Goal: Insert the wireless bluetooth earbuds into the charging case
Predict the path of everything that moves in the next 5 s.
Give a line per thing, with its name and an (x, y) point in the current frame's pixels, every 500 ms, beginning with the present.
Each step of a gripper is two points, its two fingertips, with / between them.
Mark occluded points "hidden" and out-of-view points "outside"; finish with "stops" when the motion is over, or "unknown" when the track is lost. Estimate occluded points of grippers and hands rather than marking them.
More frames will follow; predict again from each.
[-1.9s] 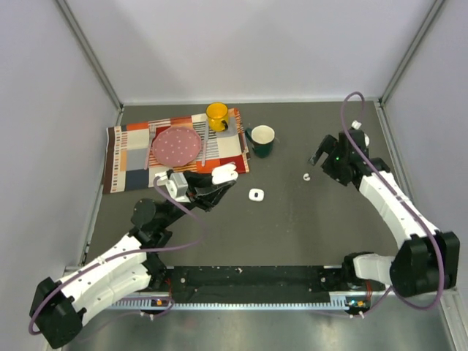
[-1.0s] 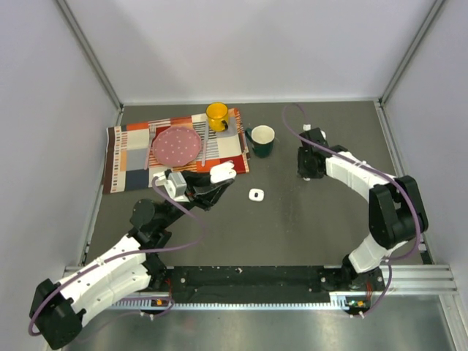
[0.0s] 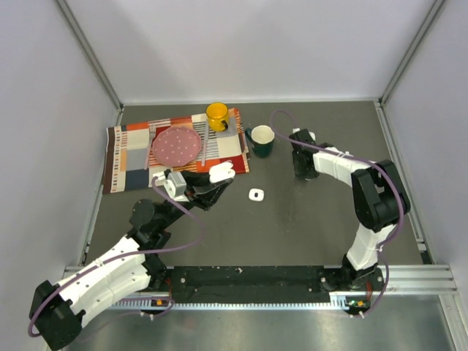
white earbud: (306, 177) (308, 176) (309, 176) (309, 175) (296, 162) (286, 156) (256, 153) (232, 155) (229, 159) (226, 161) (224, 162)
white oval charging case: (222, 173) (222, 173) (222, 173) (222, 173) (224, 173) (226, 170) (224, 162) (222, 158) stops
robot's left gripper: (228, 172)/(232, 178) (228, 172)/(232, 178) (227, 171)/(232, 178) (227, 171)/(232, 178) (228, 172)/(233, 179) (229, 168)/(234, 174) (225, 157)/(230, 163) (223, 153)/(229, 159) stops
robot's right gripper: (300, 178)/(307, 177) (302, 176)/(308, 176) (306, 175)/(311, 175) (310, 174)/(310, 174) (297, 164)/(297, 164) (288, 157)/(288, 157) (259, 155)/(259, 155) (235, 156)/(235, 156) (231, 162)/(231, 162) (229, 163)/(229, 163) (226, 163)/(226, 163)

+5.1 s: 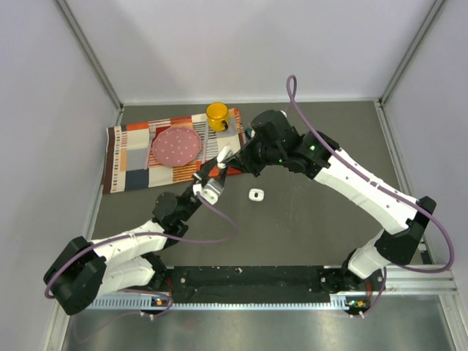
white earbud: (224, 162) (224, 162) (224, 158) (224, 155) (234, 162) (243, 172) (245, 176) (244, 176) (244, 176) hidden hidden
white oval charging case: (224, 157) (224, 157) (224, 155) (222, 152) (231, 159) (240, 169) (242, 174) (241, 174) (242, 175) (242, 174) (241, 167)
robot's left gripper: (226, 152)/(232, 158) (227, 153)/(233, 158) (227, 151)/(233, 156) (226, 149)/(232, 155) (242, 162)/(244, 169) (248, 170)/(249, 178) (249, 176)/(250, 184) (248, 176)/(249, 183) (249, 175)/(250, 183) (249, 173)/(251, 180) (247, 167)/(249, 172)
robot's right gripper: (226, 163)/(226, 163) (223, 162)/(225, 164) (230, 152)/(237, 160) (250, 146)/(257, 151) (247, 148)/(249, 147) (244, 152)/(247, 151) (233, 153)/(251, 147) (239, 139)/(249, 143) (236, 152)/(255, 154) (236, 163)/(259, 159) (259, 161)/(285, 160)

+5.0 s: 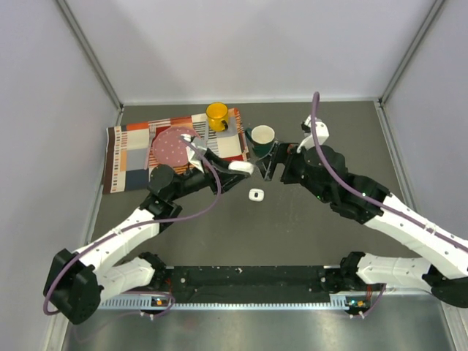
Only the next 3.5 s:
white oval charging case: (241, 167) (244, 176) (252, 199) (256, 205) (258, 208) (259, 209) (257, 210) (254, 212)
robot's left gripper: (247, 168)/(249, 173) (244, 185)/(247, 186) (253, 204)/(256, 202) (257, 209)/(260, 207) (261, 211)/(264, 208) (260, 212)/(264, 208) (255, 215)/(262, 210) (239, 215)/(250, 213)
robot's right gripper: (257, 161)/(283, 160) (277, 164)/(302, 170) (275, 167)/(300, 171) (276, 167)/(301, 171) (278, 167)/(303, 172) stops

